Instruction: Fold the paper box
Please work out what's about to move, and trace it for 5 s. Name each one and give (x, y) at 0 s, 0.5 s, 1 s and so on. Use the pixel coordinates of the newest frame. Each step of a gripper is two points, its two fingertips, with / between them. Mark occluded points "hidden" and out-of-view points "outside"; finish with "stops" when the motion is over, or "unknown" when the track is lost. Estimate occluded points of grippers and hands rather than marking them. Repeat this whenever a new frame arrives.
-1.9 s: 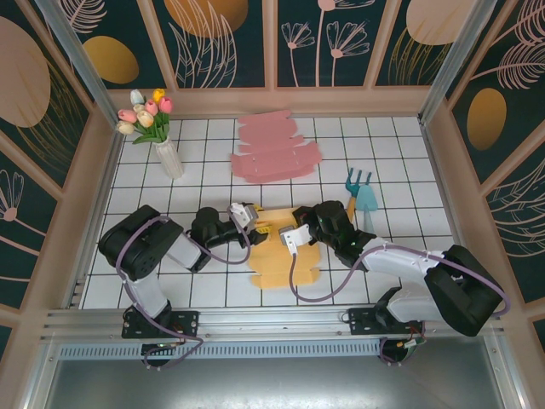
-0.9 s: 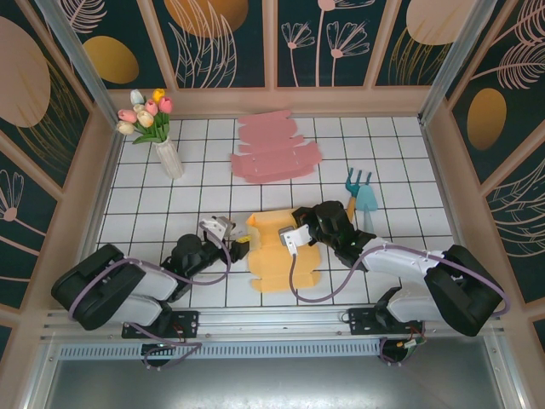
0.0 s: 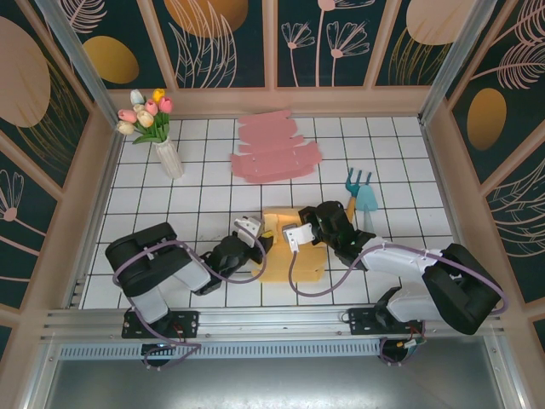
yellow paper box: (291, 243) (290, 241) (286, 239) (285, 240) (284, 241) (285, 239) (285, 239) (285, 239) (285, 236) (281, 233) (277, 229)
robot's left gripper: (264, 227)/(272, 232) (263, 219)/(263, 219) (258, 213)/(259, 213) (248, 212)/(258, 214) (250, 210)/(264, 214) (257, 204)/(258, 205) (249, 205)/(262, 207) (258, 206)/(266, 208) (259, 201)/(260, 201) (256, 201)/(258, 201) (244, 199)/(245, 199)
robot's right gripper: (300, 214)/(300, 213) (301, 213)/(301, 212) (298, 211)/(298, 210) (295, 211)/(295, 211) (295, 212)/(295, 211) (296, 210)/(296, 210) (297, 211)/(297, 210) (297, 211)/(297, 210) (296, 210)/(296, 210) (293, 213)/(293, 210) (292, 212)/(295, 203)

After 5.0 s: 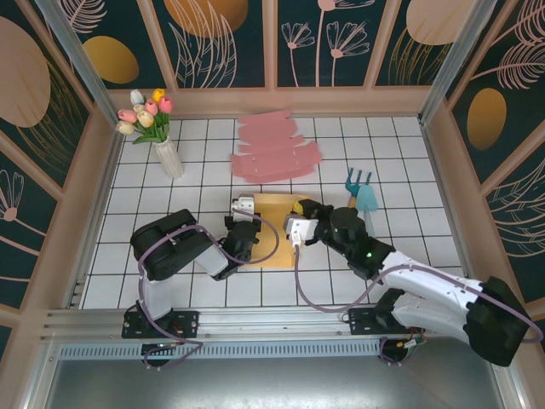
yellow paper box: (277, 229) (277, 228) (278, 226) (278, 225) (279, 225) (280, 224) (282, 222) stops
robot's right gripper: (292, 213)/(295, 204) (295, 186)/(308, 182) (290, 187)/(303, 188) (293, 193)/(306, 195) (292, 201)/(299, 203) (294, 200)/(298, 202) (304, 205)/(311, 207) (311, 207)/(321, 211) (301, 208)/(307, 210) (288, 207)/(295, 207) (298, 203)/(309, 201)

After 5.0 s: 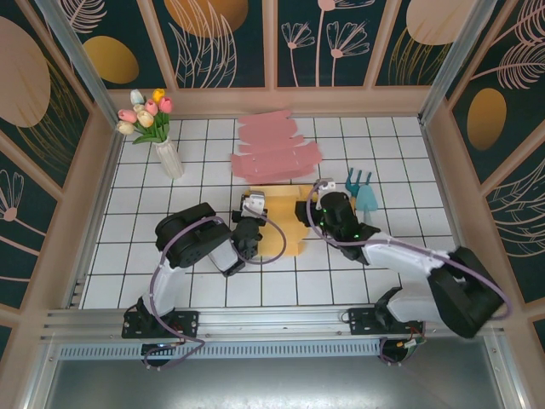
yellow paper box: (281, 219) (280, 219) (280, 219) (280, 219) (280, 219) (279, 219) (277, 216) (276, 213) (275, 212) stops
robot's right gripper: (299, 202)/(310, 201) (326, 201)/(338, 189) (323, 201)/(327, 186) (311, 201)/(313, 187) (304, 207)/(305, 196) (298, 207)/(301, 197) (295, 200)/(298, 197) (291, 192)/(293, 191) (289, 191)/(292, 189) (287, 187)/(291, 186) (284, 183)/(289, 181)

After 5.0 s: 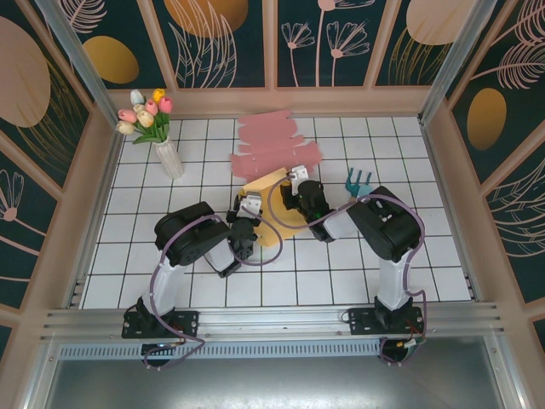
yellow paper box: (274, 208) (274, 207) (280, 207) (282, 210) (282, 210) (284, 212) (286, 214) (288, 216) (281, 235) (277, 236) (277, 233)
robot's left gripper: (245, 193)/(246, 194) (245, 194)/(246, 194) (252, 192)/(254, 193) (254, 193)/(255, 193) (254, 193)/(256, 194) (257, 193)/(258, 193) (257, 194)/(258, 194) (260, 191)/(262, 191) (295, 193)/(296, 194) (286, 214)/(287, 216) (286, 213)/(286, 216)
robot's right gripper: (284, 183)/(289, 181) (288, 181)/(290, 180) (299, 180)/(300, 180) (297, 182)/(305, 182) (296, 182)/(306, 181) (301, 181)/(309, 181) (299, 190)/(311, 189) (318, 184)/(333, 183) (351, 177)/(371, 178) (349, 191)/(367, 194) (351, 193)/(369, 197)

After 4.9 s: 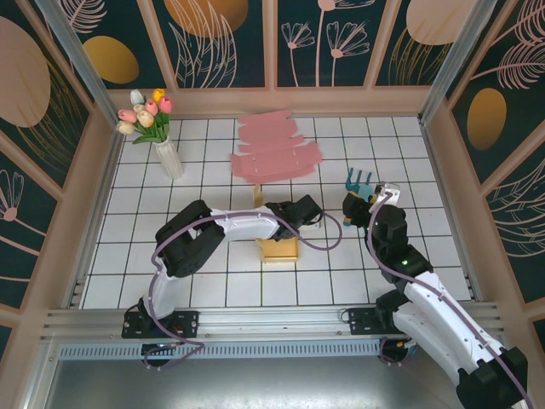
yellow paper box: (277, 233) (277, 233) (277, 233) (277, 233) (277, 233) (275, 236) (268, 222) (272, 214) (272, 214) (275, 220) (276, 225)
robot's left gripper: (286, 215)/(286, 216) (286, 207)/(286, 217) (293, 191)/(297, 201) (258, 180)/(280, 186) (252, 198)/(270, 203) (260, 208)/(262, 209) (272, 195)/(272, 195) (277, 199)/(278, 200) (271, 206)/(271, 207) (276, 215)/(276, 216) (277, 217)/(277, 218)
robot's right gripper: (352, 193)/(369, 197) (351, 193)/(369, 197) (351, 194)/(368, 198) (348, 195)/(365, 198) (345, 197)/(363, 199) (343, 197)/(361, 199) (329, 197)/(346, 194) (307, 208)/(318, 191) (315, 207)/(321, 187) (315, 209)/(319, 190) (303, 214)/(305, 198)

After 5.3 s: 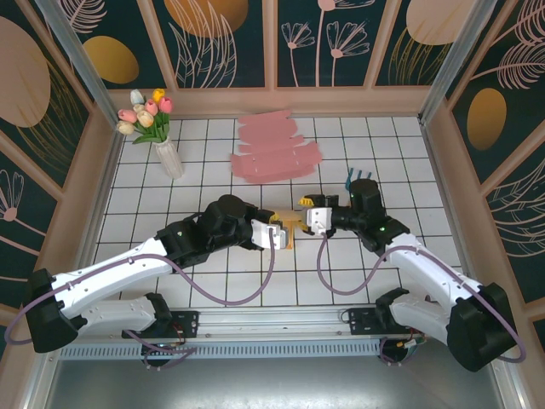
yellow paper box: (276, 228) (276, 230) (282, 216) (286, 210) (286, 213) (285, 216) (284, 221) (283, 225) stops
robot's left gripper: (278, 219)/(278, 219) (279, 221)/(279, 222) (268, 184)/(275, 193) (202, 166)/(215, 162) (239, 182)/(246, 179) (258, 191)/(264, 190) (253, 201)/(259, 200) (253, 209)/(258, 207) (245, 210)/(250, 209) (227, 212)/(236, 210) (243, 208)/(254, 208)
robot's right gripper: (298, 221)/(298, 204) (292, 222)/(292, 215) (302, 205)/(302, 203) (311, 201)/(311, 200) (310, 204)/(311, 203) (311, 204)/(311, 203) (304, 215)/(305, 211) (307, 227)/(307, 218) (308, 231)/(306, 222) (307, 237)/(304, 227) (308, 238)/(304, 227)

